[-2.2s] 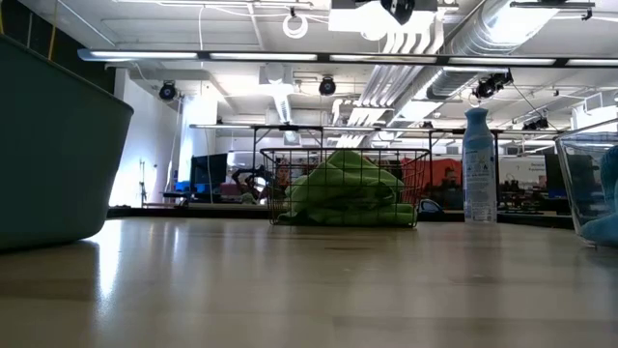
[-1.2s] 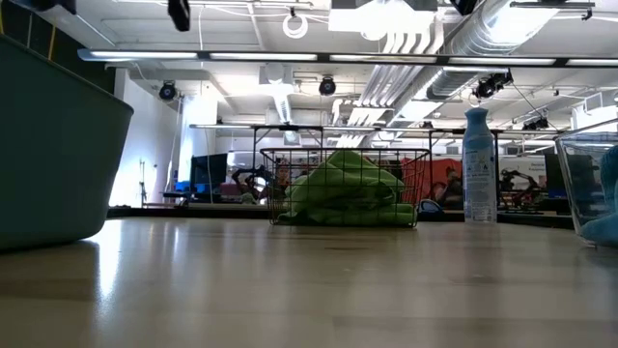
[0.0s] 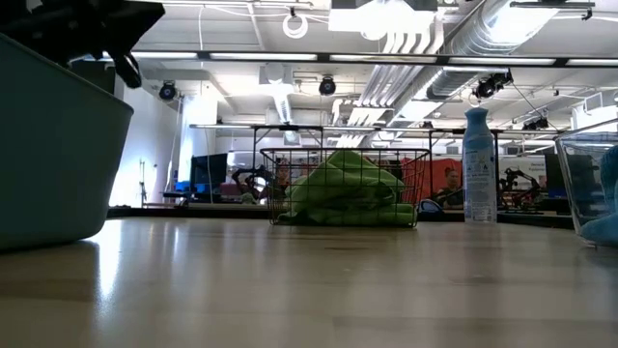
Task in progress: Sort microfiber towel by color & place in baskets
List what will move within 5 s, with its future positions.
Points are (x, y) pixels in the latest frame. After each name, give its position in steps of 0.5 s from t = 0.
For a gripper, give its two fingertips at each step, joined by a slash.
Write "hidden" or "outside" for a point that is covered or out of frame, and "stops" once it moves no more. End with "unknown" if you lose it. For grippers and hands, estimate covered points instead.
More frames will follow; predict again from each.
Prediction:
robot's left gripper: (166, 6)/(166, 6) (166, 14)/(166, 14) (166, 16)/(166, 16) (167, 19)/(167, 19) (167, 18)/(167, 18) (167, 18)/(167, 18) (167, 18)/(167, 18) (167, 18)/(167, 18) (156, 27)/(156, 27) (162, 83)/(162, 83) (165, 88)/(165, 88)
robot's right gripper: outside outside outside outside (495, 18)/(495, 18) (477, 96)/(477, 96) (479, 110)/(479, 110) stops

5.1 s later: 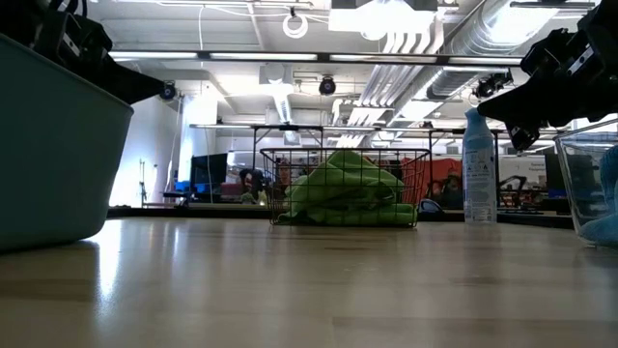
robot's right gripper: (479, 110)/(479, 110) (480, 110)/(480, 110) (485, 87)/(485, 87) stops

